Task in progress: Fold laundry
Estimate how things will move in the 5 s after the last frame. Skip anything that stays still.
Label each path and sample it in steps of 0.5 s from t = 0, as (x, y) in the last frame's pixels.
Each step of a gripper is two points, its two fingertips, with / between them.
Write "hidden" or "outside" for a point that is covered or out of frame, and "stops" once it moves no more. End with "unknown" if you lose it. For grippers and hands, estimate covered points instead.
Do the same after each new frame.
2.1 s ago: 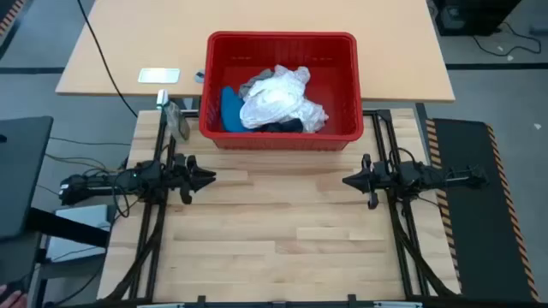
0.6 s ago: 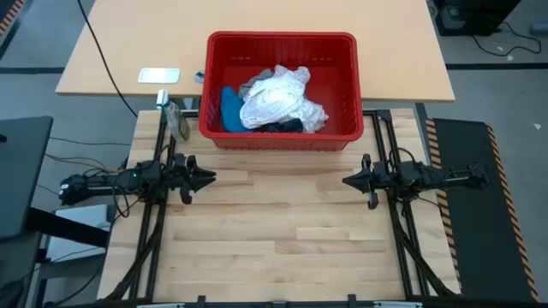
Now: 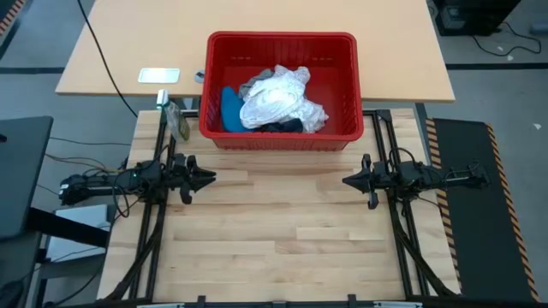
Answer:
robot's left gripper: (217, 176)/(216, 181) (217, 176)/(216, 180) (202, 154)/(199, 157) (204, 132)/(204, 136) (244, 122)/(244, 127) (238, 93)/(242, 97) (242, 94)/(247, 97) (245, 109)/(248, 114) (243, 111)/(248, 115) (246, 110)/(251, 113) (257, 115)/(261, 118)
robot's right gripper: (342, 181)/(342, 180) (342, 181)/(342, 180) (342, 181)/(342, 180) (354, 143)/(354, 143) (349, 147)/(349, 147) (348, 110)/(348, 110) (312, 104)/(313, 103) (302, 91)/(309, 87) (301, 88)/(314, 83) (300, 103)/(310, 99) (297, 106)/(306, 102)

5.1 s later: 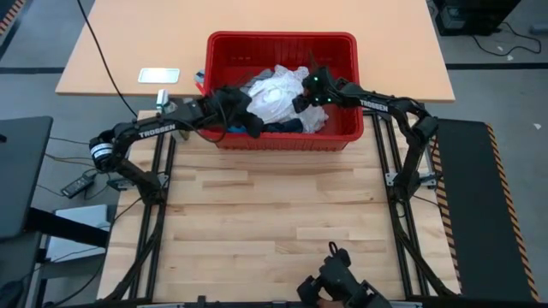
white lace top: (282, 101) (288, 101) (295, 101) (298, 101) (297, 103) (296, 116) (296, 160) (305, 201) (311, 234) (305, 232) (299, 230)
robot's left gripper: (258, 117)/(262, 120) (251, 120)/(255, 123) (256, 110)/(259, 116) (273, 119)/(277, 136) (274, 116)/(280, 132) (282, 146)/(282, 147) (250, 198)/(250, 198) (226, 230)/(226, 230) (243, 204)/(243, 204) (232, 201)/(232, 202) (211, 174)/(216, 182)
robot's right gripper: (294, 102)/(302, 98) (288, 101)/(288, 100) (296, 79)/(296, 78) (305, 64)/(305, 64) (301, 75)/(302, 75) (317, 86)/(317, 85) (356, 143)/(356, 143) (385, 202)/(384, 202) (352, 189)/(352, 188) (317, 181)/(317, 181) (316, 152)/(320, 145)

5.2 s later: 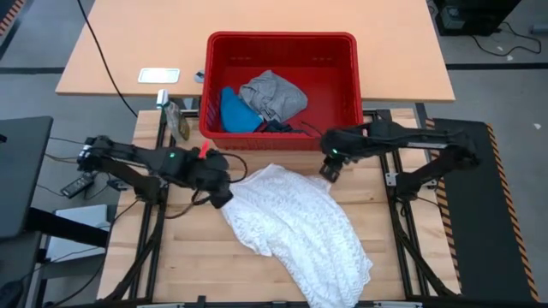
white lace top: (297, 229) (297, 229) (297, 229) (296, 229) (296, 228) (296, 228) (295, 224) (295, 211) (286, 191) (286, 173) (282, 144)
robot's left gripper: (218, 174)/(226, 185) (245, 224)/(245, 236) (244, 237)/(240, 249) (252, 243)/(251, 244) (252, 216)/(252, 216) (244, 199)/(244, 199) (231, 196)/(231, 196) (231, 188)/(231, 188) (201, 146)/(201, 146) (193, 126)/(193, 126) (181, 88)/(181, 88)
robot's right gripper: (325, 163)/(331, 155) (317, 217)/(322, 213) (317, 250)/(320, 246) (316, 286)/(318, 276) (317, 292)/(319, 282) (315, 303)/(317, 293) (317, 294)/(318, 287) (343, 245)/(343, 245) (362, 175)/(362, 175) (381, 143)/(381, 143) (376, 109)/(376, 109)

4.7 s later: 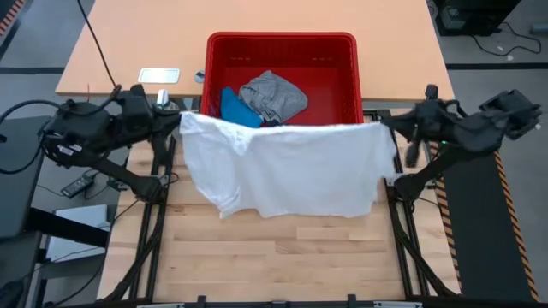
white lace top: (289, 166) (282, 154) (280, 154) (275, 135) (281, 190) (279, 230) (279, 234) stops
red plastic basket: (281, 90) (281, 90) (281, 90) (281, 90) (281, 90) (281, 90) (281, 90) (281, 90) (280, 82) (279, 69) (279, 68)
robot's left gripper: (192, 112)/(192, 112) (195, 115)/(195, 115) (202, 122)/(202, 122) (176, 70)/(176, 70) (210, 216)/(210, 216) (213, 265)/(213, 266) (213, 220)/(222, 228) (231, 174)/(241, 182) (237, 140)/(245, 148) (233, 124)/(240, 131) (237, 158)/(244, 165)
robot's right gripper: (380, 121)/(380, 121) (365, 131)/(365, 131) (360, 126)/(360, 126) (377, 92)/(377, 92) (355, 220)/(355, 220) (348, 278)/(348, 275) (338, 222)/(342, 214) (330, 180)/(335, 173) (329, 149)/(336, 144) (329, 137)/(335, 133) (334, 175)/(339, 170)

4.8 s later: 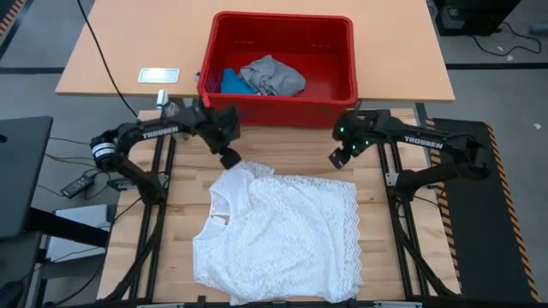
white lace top: (278, 237) (278, 237) (279, 237) (285, 235) (288, 207) (289, 152) (288, 135) (287, 145) (287, 155) (290, 199) (291, 230)
robot's left gripper: (228, 156)/(234, 163) (243, 158)/(249, 164) (242, 171)/(245, 175) (252, 171)/(252, 171) (236, 143)/(236, 143) (209, 109)/(209, 109) (188, 96)/(188, 96) (179, 83)/(179, 83) (207, 128)/(207, 128) (222, 218)/(222, 218) (216, 278)/(216, 278)
robot's right gripper: (335, 161)/(342, 156) (332, 179)/(338, 173) (334, 191)/(338, 185) (339, 188)/(339, 188) (353, 156)/(353, 156) (375, 123)/(375, 123) (396, 105)/(396, 105) (396, 106)/(396, 106) (381, 143)/(381, 143) (358, 212)/(358, 212) (368, 277)/(368, 277)

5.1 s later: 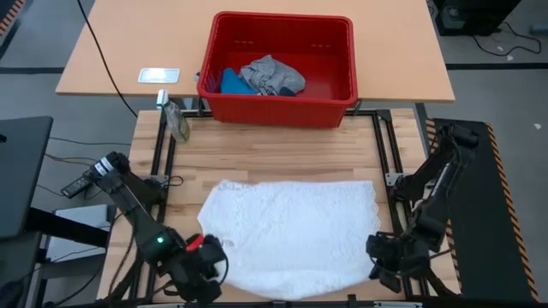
white lace top: (291, 236) (295, 225) (298, 214) (296, 212) (289, 216) (284, 217) (280, 215) (276, 214) (270, 217) (264, 221) (264, 221)
robot's left gripper: (218, 274)/(218, 274) (214, 208)/(214, 208) (220, 177)/(223, 180) (258, 191)/(263, 198) (245, 217)/(248, 225) (239, 185)/(239, 192) (250, 175)/(252, 183) (285, 238)/(284, 247) (268, 270)/(266, 280) (262, 278)/(254, 293) (270, 268)/(262, 282)
robot's right gripper: (370, 277)/(370, 277) (372, 205)/(372, 205) (369, 184)/(371, 182) (343, 198)/(350, 189) (346, 218)/(351, 212) (312, 242)/(316, 238) (309, 228)/(311, 222) (330, 229)/(332, 221) (310, 258)/(312, 252) (321, 263)/(319, 254) (341, 254)/(329, 245)

